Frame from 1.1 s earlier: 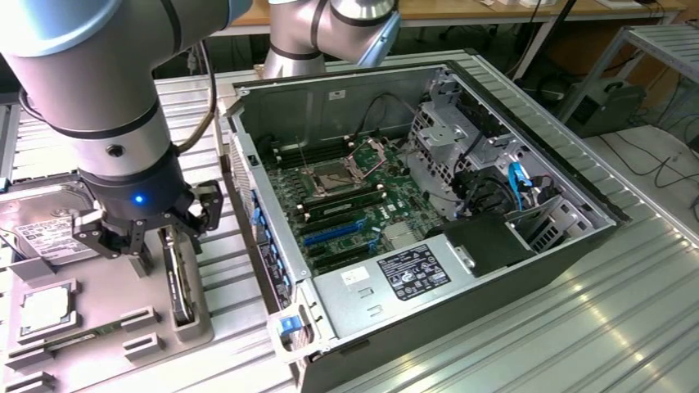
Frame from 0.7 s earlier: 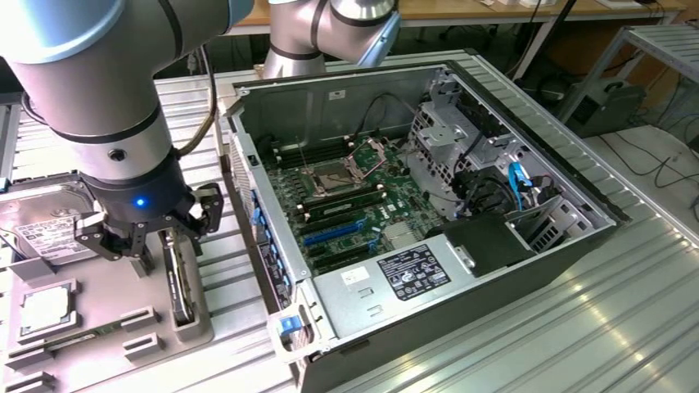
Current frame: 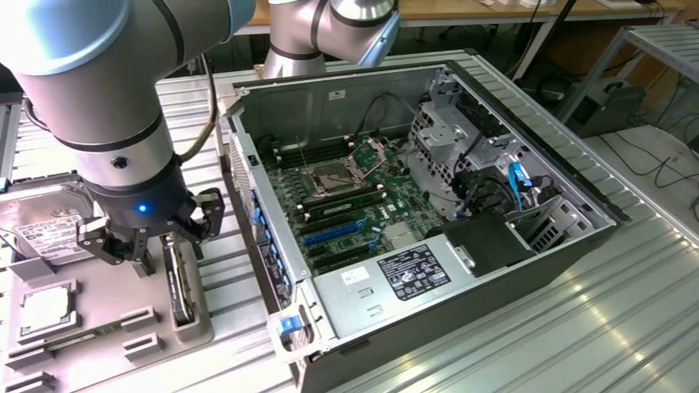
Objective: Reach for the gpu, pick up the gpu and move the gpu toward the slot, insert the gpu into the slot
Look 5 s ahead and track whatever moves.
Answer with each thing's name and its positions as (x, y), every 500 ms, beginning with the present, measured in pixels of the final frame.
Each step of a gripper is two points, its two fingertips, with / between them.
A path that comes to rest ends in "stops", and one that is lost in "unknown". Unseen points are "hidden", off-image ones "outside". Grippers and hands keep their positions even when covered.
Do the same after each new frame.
gripper: (198, 255)/(154, 268) (198, 257)/(155, 271) (199, 259)/(156, 272) (199, 261)/(156, 274) (200, 263)/(158, 276) (200, 265)/(158, 278) (200, 265)/(158, 278) (200, 265)/(159, 278) (196, 267)/(161, 278) (189, 270)/(161, 278) (189, 270)/(162, 278)

